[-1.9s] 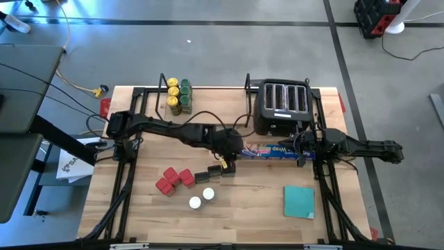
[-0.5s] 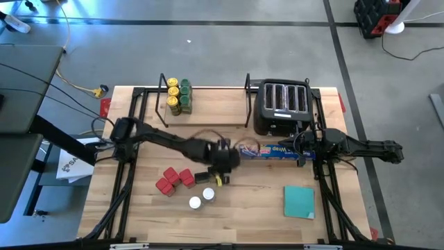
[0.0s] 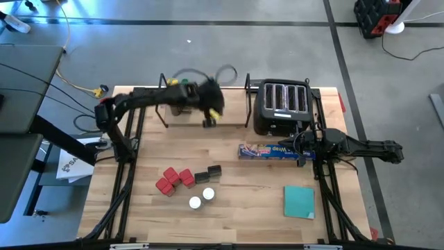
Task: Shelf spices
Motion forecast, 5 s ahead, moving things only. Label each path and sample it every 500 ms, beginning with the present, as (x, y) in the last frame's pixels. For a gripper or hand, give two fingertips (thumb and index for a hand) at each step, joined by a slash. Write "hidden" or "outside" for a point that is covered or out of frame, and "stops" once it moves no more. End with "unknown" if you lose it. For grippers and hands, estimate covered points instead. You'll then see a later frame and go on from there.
hand on the left: outside (165, 243)/(173, 227) (163, 237)/(171, 221) (161, 235)/(168, 217) outside outside outside outside outside outside outside
robot's left gripper: (218, 106)/(219, 112) (205, 88)/(205, 94) (201, 89)/(201, 96) (198, 85)/(198, 92) (200, 80)/(200, 91) (215, 103)/(217, 113) (209, 129)/(213, 140) (193, 139)/(199, 149) (185, 151)/(191, 160) stops
robot's right gripper: (278, 143)/(278, 143) (278, 143)/(278, 143) (278, 143)/(278, 143) (278, 143)/(278, 143) (278, 143)/(278, 143) (278, 143)/(278, 143) (288, 133)/(288, 133) (259, 144)/(259, 144) (227, 163)/(227, 163) (214, 171)/(212, 164) (215, 174)/(211, 164)

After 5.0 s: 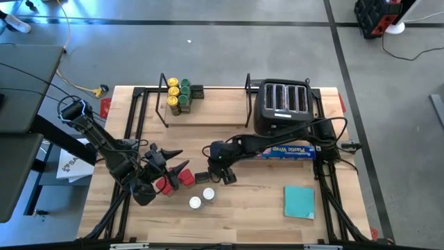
black-lidded spice tin: (214, 171) (214, 165) (208, 123) (202, 99) (199, 97) (197, 97) stops
hand on the right: outside outside outside (210, 242)/(217, 235) (209, 243)/(215, 234) (207, 244)/(212, 234) (208, 246)/(213, 237) (212, 249)/(216, 244) outside (213, 249)/(219, 242) outside
robot's right gripper: (214, 174)/(211, 164) (215, 169)/(213, 164) (210, 116)/(211, 111) (201, 98)/(203, 94) (198, 96)/(200, 90) (195, 99)/(196, 93) (195, 100)/(196, 92) (205, 105)/(205, 98) (206, 106)/(206, 105) (203, 99)/(203, 99) (212, 110)/(212, 110)

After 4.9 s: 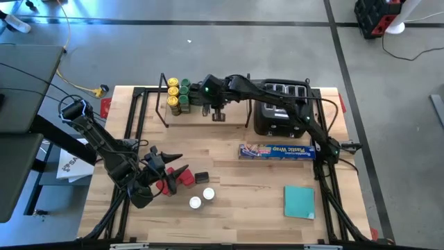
black-lidded spice tin: (202, 178) (202, 178) (202, 178) (202, 178) (202, 178) (201, 178) (201, 169) (202, 125) (203, 109) (204, 106) (205, 106)
robot's left gripper: (183, 155)/(188, 165) (184, 169)/(188, 179) (184, 170)/(189, 180) (180, 153)/(187, 162) (178, 146)/(185, 153) stops
robot's right gripper: (211, 105)/(211, 105) (222, 162)/(222, 162) (234, 170)/(234, 170) (215, 173)/(213, 168) (206, 182)/(202, 171) (205, 181)/(201, 172) (203, 171)/(201, 166) (202, 122)/(202, 116) (201, 108)/(203, 102) (201, 106)/(203, 99) (215, 108)/(216, 103)

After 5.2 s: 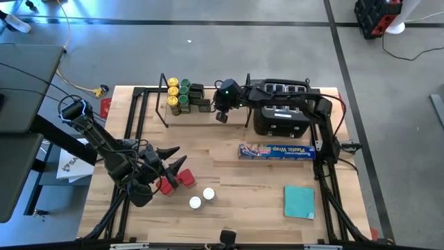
robot's left gripper: (180, 147)/(186, 156) (180, 148)/(186, 156) (180, 148)/(186, 156) (180, 148)/(186, 156) (180, 147)/(186, 156) (181, 150)/(187, 159) (192, 158)/(197, 167) (197, 187)/(200, 197) (193, 200)/(198, 207) (196, 193)/(202, 199) (192, 196)/(204, 205)
robot's right gripper: (213, 105)/(214, 103) (208, 101)/(208, 101) (205, 106)/(205, 106) (204, 108)/(204, 108) (200, 103)/(200, 103) (211, 116)/(211, 116) (239, 168)/(239, 168) (241, 175)/(241, 175) stops

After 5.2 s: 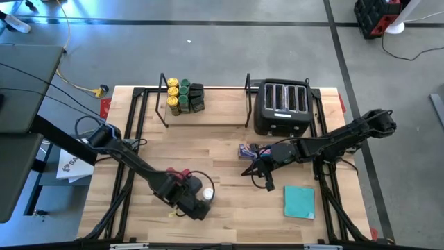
white-capped spice jar: hidden hidden hidden hidden (219, 97) (215, 94) (211, 92) stops
hand on the left: outside outside outside outside outside (191, 237)/(185, 227) (189, 237)/(184, 225) (184, 237)/(184, 220) (180, 237)/(183, 217) (180, 243)/(179, 222) outside
robot's left gripper: (190, 200)/(202, 209) (191, 200)/(203, 208) (189, 200)/(197, 206) (184, 182)/(191, 189) (208, 114)/(212, 123) (213, 86)/(215, 95) (209, 86)/(209, 94) (208, 86)/(208, 96) (208, 81)/(209, 92) (208, 77)/(209, 88) (208, 96)/(212, 109)
robot's right gripper: (241, 175)/(241, 175) (241, 175)/(241, 175) (241, 175)/(241, 175) (241, 175)/(241, 175) (241, 174)/(241, 174) (239, 167)/(239, 167) stops

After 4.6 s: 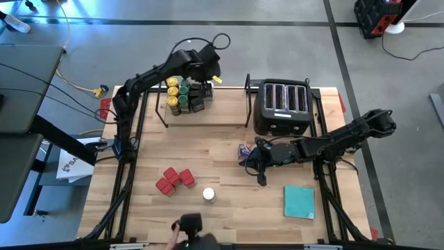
white-capped spice jar: (209, 195) (209, 195) (209, 195) (208, 194) (207, 189) (208, 169) (219, 116) (214, 106) stops
robot's left gripper: (207, 74)/(209, 85) (205, 112)/(210, 125) (190, 143)/(200, 155) (180, 141)/(191, 152) (180, 144)/(190, 156) (177, 152)/(187, 163) (176, 155)/(186, 167) stops
robot's right gripper: (239, 164)/(239, 164) (239, 168)/(239, 168) (221, 196)/(214, 187) (210, 203)/(199, 193) (209, 200)/(202, 193) (205, 175)/(201, 166) (214, 115)/(215, 107) (208, 108)/(210, 101) (206, 107)/(208, 97) (206, 101)/(209, 90) (211, 125)/(211, 120)

